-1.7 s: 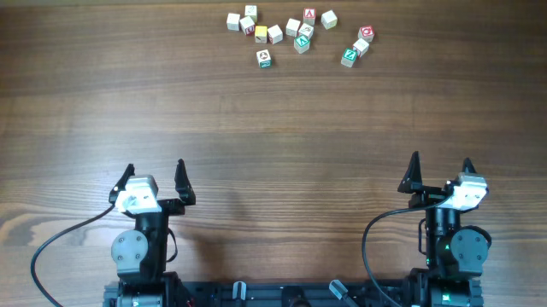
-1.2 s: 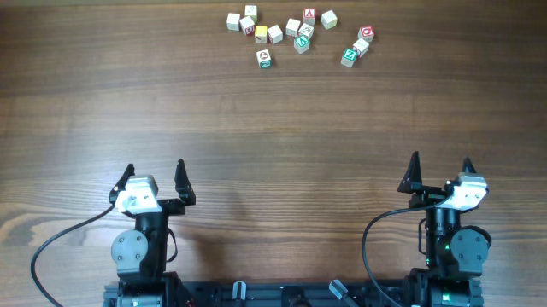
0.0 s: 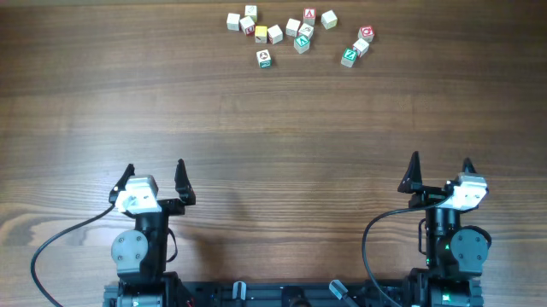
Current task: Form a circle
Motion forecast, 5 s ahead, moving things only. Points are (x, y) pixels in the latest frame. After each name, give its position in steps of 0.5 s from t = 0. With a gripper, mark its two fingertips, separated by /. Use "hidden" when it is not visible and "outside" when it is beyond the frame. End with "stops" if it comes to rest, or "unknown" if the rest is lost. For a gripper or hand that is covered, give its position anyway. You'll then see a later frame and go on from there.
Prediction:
robot's left gripper: (134, 165)/(180, 161) (134, 165)/(180, 161) (139, 158)/(186, 159) (117, 96)/(174, 102) outside (243, 29)/(278, 34) (246, 62)/(280, 58) (250, 62)/(267, 59) (242, 61)/(250, 59) (208, 101)/(216, 100) (193, 131)/(199, 128)

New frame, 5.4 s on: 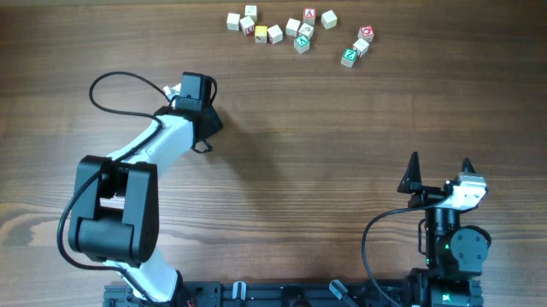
white block: (361, 48) (361, 48) (361, 48) (361, 48) (361, 48) (361, 48) (361, 48) (361, 48) (361, 48) (352, 50) (332, 55)
robot's left gripper: (198, 127)/(206, 123) (200, 120)/(208, 116) (209, 118)/(219, 113) (206, 122)/(221, 108) (179, 113)/(213, 87) (128, 158)/(167, 129) (141, 160)/(180, 131) (151, 159)/(190, 132) stops
robot's right gripper: (415, 153)/(463, 158) (415, 153)/(463, 158) (415, 153)/(463, 158) (415, 153)/(463, 158) (415, 153)/(463, 158) (409, 152)/(454, 154) (398, 149)/(426, 139) (345, 35)/(381, 38) (339, 10)/(368, 24) (344, 39)/(366, 54) (354, 42)/(362, 48)

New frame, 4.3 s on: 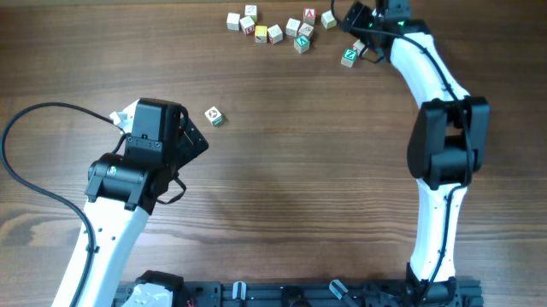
white block: (361, 48) (340, 53) (319, 58) (296, 71) (262, 115) (256, 127) (256, 128) (256, 128) (256, 128) (251, 126) (246, 125)
robot's right gripper: (345, 22)/(370, 39) (350, 42)/(366, 53) (354, 32)/(362, 36) (286, 82)/(293, 77) (248, 132)/(253, 123) (249, 136)/(260, 115) (243, 89)/(280, 73) (262, 109)/(276, 112) (276, 120)/(284, 123) (270, 126)/(272, 127) (255, 128)/(256, 128)

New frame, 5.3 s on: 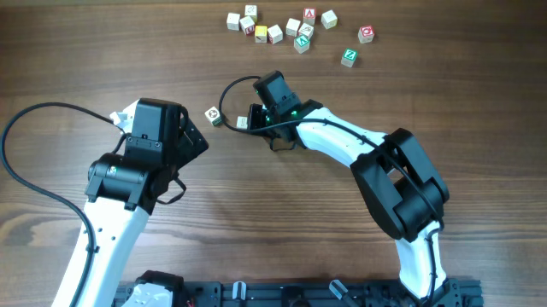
white block: (243, 124) (238, 124) (234, 125) stops
robot's left gripper: (152, 160)/(191, 133) (152, 160)/(191, 133) (152, 160)/(191, 133) (152, 160)/(191, 133) (152, 160)/(191, 133) (145, 153)/(183, 124) (79, 214)/(85, 166) stops
robot's right gripper: (252, 124)/(253, 124) (246, 120)/(247, 120) (243, 124)/(243, 124) (250, 126)/(250, 126) (232, 130)/(259, 138) (228, 124)/(260, 130) (224, 130)/(247, 127) (251, 116)/(251, 116) (250, 114)/(250, 114) (248, 119)/(248, 119) (242, 119)/(242, 119)

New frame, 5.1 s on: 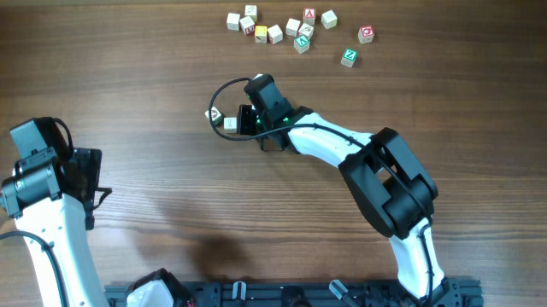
robot's right gripper: (241, 119)/(241, 119) (237, 119)/(237, 119) (247, 124)/(248, 124) (246, 138)/(246, 138) (231, 141)/(232, 141) (228, 139)/(228, 139) (227, 139)/(227, 139) (227, 139)/(228, 139) (227, 138)/(227, 138) (227, 134)/(227, 134) (228, 132)/(228, 133)

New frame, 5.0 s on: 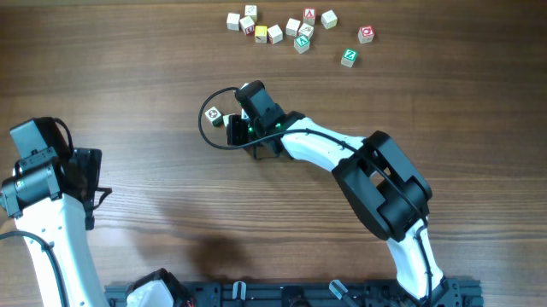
robot's right gripper: (228, 132)/(228, 133) (240, 135)/(240, 135) (249, 116)/(250, 116) (243, 115)/(243, 115) (240, 118)/(240, 118) (238, 117)/(239, 117) (237, 117)/(238, 117) (237, 117)/(237, 117) (247, 90)/(247, 91) (226, 64)/(226, 64) (223, 92)/(223, 92)

